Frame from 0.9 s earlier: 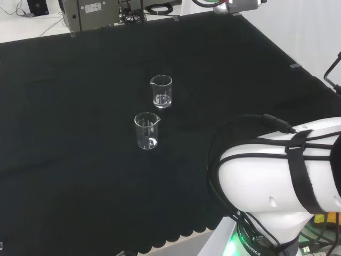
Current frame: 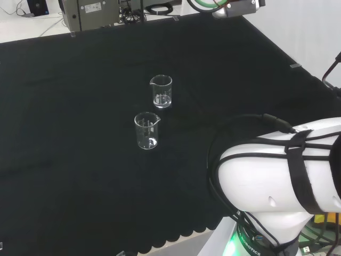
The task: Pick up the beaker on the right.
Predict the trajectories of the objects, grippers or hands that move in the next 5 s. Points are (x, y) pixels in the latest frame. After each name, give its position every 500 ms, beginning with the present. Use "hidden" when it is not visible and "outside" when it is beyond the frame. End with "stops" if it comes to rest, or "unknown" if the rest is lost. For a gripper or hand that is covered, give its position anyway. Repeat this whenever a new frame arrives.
robot's hand: outside outside (186, 7) (181, 40) (183, 51) (175, 59) (170, 76) (171, 78) (169, 87) (166, 85) (160, 85)

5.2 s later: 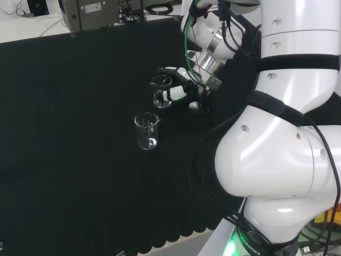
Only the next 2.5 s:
clear glass beaker: (162, 92) (161, 92) (162, 92) (163, 92) (166, 78) (168, 71)
robot's hand: (159, 85) (156, 88) (155, 89) (157, 90) (160, 75) (161, 70)

